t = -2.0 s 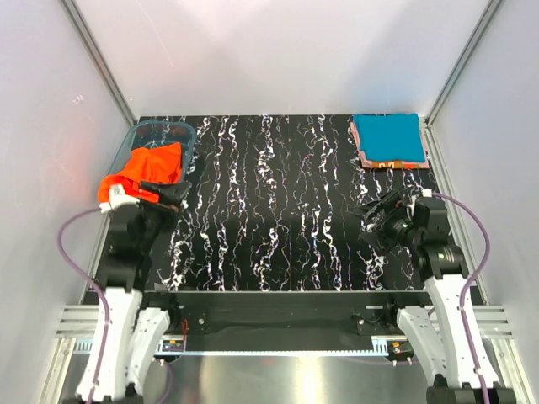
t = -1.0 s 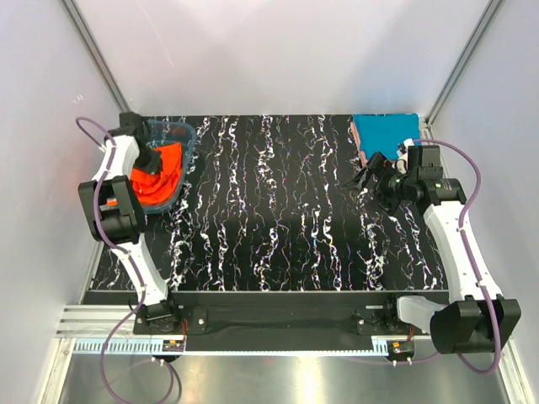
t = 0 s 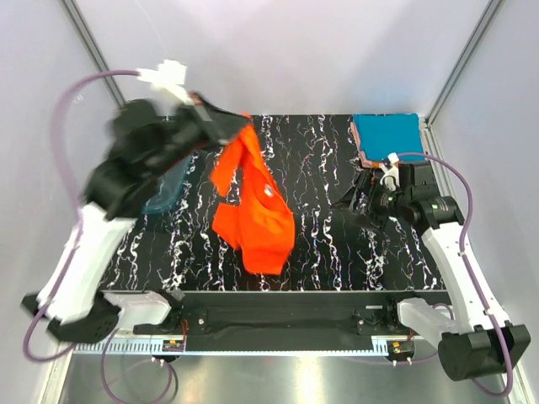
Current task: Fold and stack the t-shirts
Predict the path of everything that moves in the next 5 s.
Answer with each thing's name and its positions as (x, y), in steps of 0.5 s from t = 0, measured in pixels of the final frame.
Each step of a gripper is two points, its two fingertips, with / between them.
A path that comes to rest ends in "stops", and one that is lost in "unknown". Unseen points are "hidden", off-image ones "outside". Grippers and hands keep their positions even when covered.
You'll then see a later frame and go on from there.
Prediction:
orange t-shirt: (254, 206) (284, 233) (284, 233) (284, 233) (277, 206) (272, 188) (289, 224) (297, 239) stops
robot's left gripper: (252, 118)/(252, 118) (282, 172)/(306, 170) (215, 240)/(239, 232) (217, 242)/(237, 234) (223, 209)/(223, 209) (178, 158)/(178, 158) (188, 184)/(188, 184) (189, 205)/(212, 202) (222, 184)/(234, 183) (221, 191)/(231, 191) (228, 190)/(228, 190)
robot's right gripper: (332, 208)/(351, 221) (337, 239)/(349, 247) (321, 243)/(336, 255) (320, 234)/(327, 239) (326, 207)/(326, 207) (361, 194)/(361, 194) (396, 201)/(396, 201) (374, 205)/(387, 212) (363, 239)/(367, 242) (362, 240)/(365, 243) (360, 244)/(365, 247)

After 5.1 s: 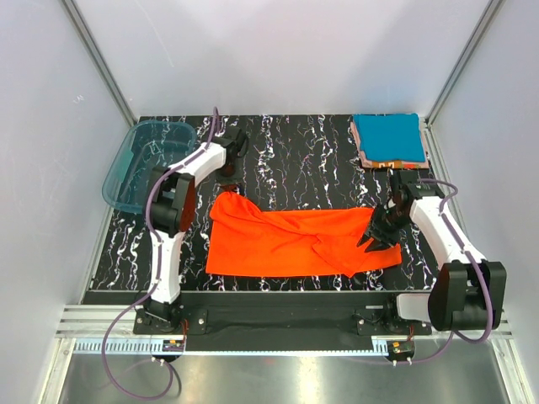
orange t-shirt: (298, 240) (295, 237) (296, 239) (296, 239) (296, 239) (297, 239) (301, 228) (297, 172) (292, 141) (291, 191) (293, 259)
robot's left gripper: (227, 189)/(227, 189) (221, 179)/(221, 179) (221, 187)/(221, 187) (222, 187)/(222, 187) (222, 187)/(222, 187) (222, 187)/(222, 187) (217, 172)/(217, 172) (195, 113)/(195, 113) (155, 102)/(155, 102) (83, 150)/(83, 150) (156, 167)/(156, 167)
robot's right gripper: (358, 246)/(365, 250) (349, 274)/(356, 279) (348, 268)/(355, 276) (349, 272)/(354, 279) (349, 270)/(352, 276) (349, 269)/(349, 269) (382, 175)/(382, 175) (429, 92)/(429, 92) (456, 82)/(456, 82) (515, 143)/(515, 143) (442, 153)/(442, 153)

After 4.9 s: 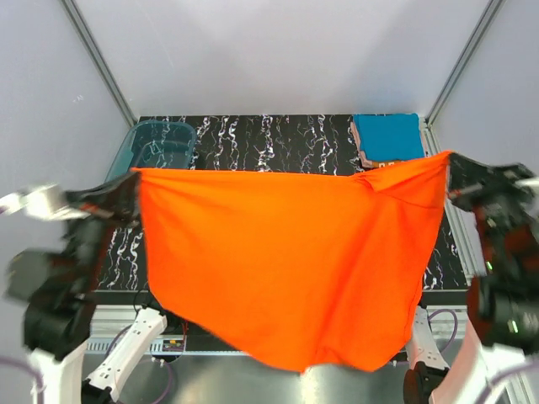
orange t-shirt: (292, 257) (295, 256) (296, 228) (295, 221) (295, 226) (293, 234) stops
robot's left gripper: (137, 167)/(137, 167) (211, 173)/(211, 173) (213, 148)/(213, 148) (212, 154)/(212, 154) (207, 164)/(207, 164) (205, 187)/(205, 187) (205, 197)/(205, 197) (203, 197)/(203, 197) (191, 200)/(210, 196) (205, 189)/(219, 185) (198, 187)/(211, 185)
robot's right gripper: (455, 151)/(455, 151) (399, 171)/(399, 171) (387, 142)/(387, 142) (371, 146)/(371, 146) (377, 166)/(377, 166) (374, 199)/(374, 199) (375, 212)/(375, 212) (370, 223)/(370, 223) (366, 216)/(377, 225) (364, 191)/(373, 199) (362, 187)/(372, 196)

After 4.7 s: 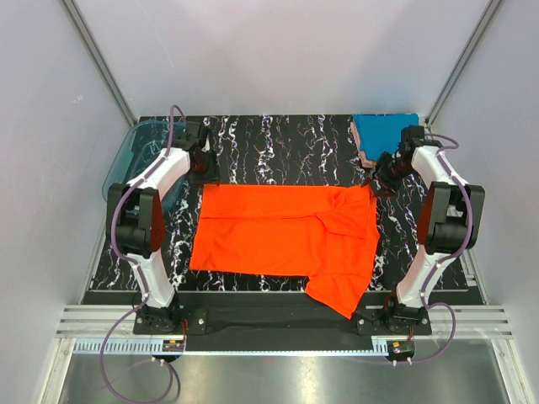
robot's left gripper: (203, 187)/(217, 184) (197, 187)/(209, 185) (204, 191)/(213, 189) (209, 190)/(212, 189) (211, 185)/(211, 185) (211, 183)/(211, 183) (210, 185)/(210, 185) (200, 181)/(216, 176) (201, 205)/(210, 201) (204, 210)/(212, 206) (208, 207)/(208, 207)
robot's right gripper: (363, 187)/(374, 195) (360, 189)/(371, 198) (358, 187)/(368, 195) (358, 188)/(367, 196) (362, 187)/(371, 194) (362, 186)/(370, 191) (372, 193)/(372, 193) (372, 193)/(380, 198) (357, 194)/(369, 200) (348, 209)/(359, 215) (346, 208)/(357, 213)

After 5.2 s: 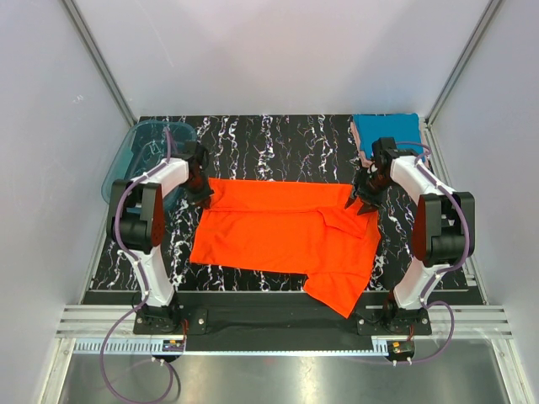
orange t-shirt: (293, 232) (293, 232) (294, 232) (297, 227) (299, 221) (299, 219) (299, 219) (299, 219) (297, 219) (293, 218) (293, 216)
robot's left gripper: (208, 207)/(208, 207) (201, 207)/(210, 204) (216, 184)/(223, 183) (213, 192)/(219, 191) (208, 190)/(223, 188) (206, 211)/(222, 210) (203, 259)/(215, 256) (200, 258)/(213, 253) (200, 256)/(208, 252) (196, 240)/(196, 240) (198, 228)/(198, 228)
robot's right gripper: (346, 208)/(357, 213) (347, 210)/(359, 216) (351, 191)/(361, 197) (355, 196)/(363, 201) (356, 179)/(372, 187) (360, 240)/(371, 247) (346, 262)/(356, 268) (343, 260)/(353, 266) (342, 256)/(352, 262) (336, 259)/(349, 266) (328, 277)/(341, 280)

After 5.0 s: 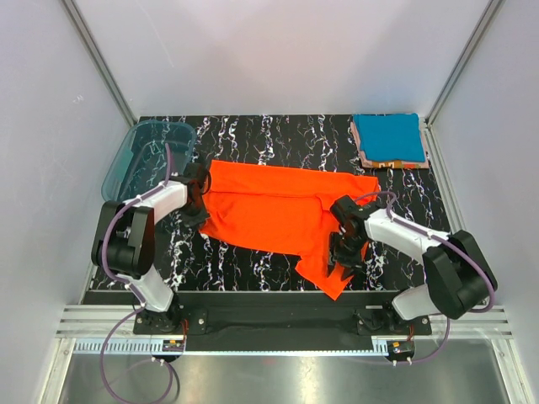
orange t-shirt: (293, 216) (295, 215) (291, 205) (291, 207) (291, 207) (291, 208) (291, 209) (286, 213) (282, 208) (281, 208) (283, 202)
robot's left gripper: (199, 228)/(199, 228) (199, 228)/(199, 228) (196, 229)/(196, 229) (197, 229)/(197, 229) (197, 229)/(197, 229) (197, 229)/(197, 229) (196, 232)/(196, 232) (193, 242)/(193, 242) (194, 237)/(194, 237) (190, 249)/(190, 249) (195, 235)/(195, 235)
robot's right gripper: (328, 275)/(341, 278) (324, 257)/(341, 260) (318, 234)/(335, 236) (321, 266)/(334, 268) (321, 276)/(333, 277) (328, 281)/(335, 282) (334, 275)/(334, 275) (341, 277)/(341, 277) (348, 235)/(348, 235) (350, 226)/(350, 226) (351, 203)/(351, 203)

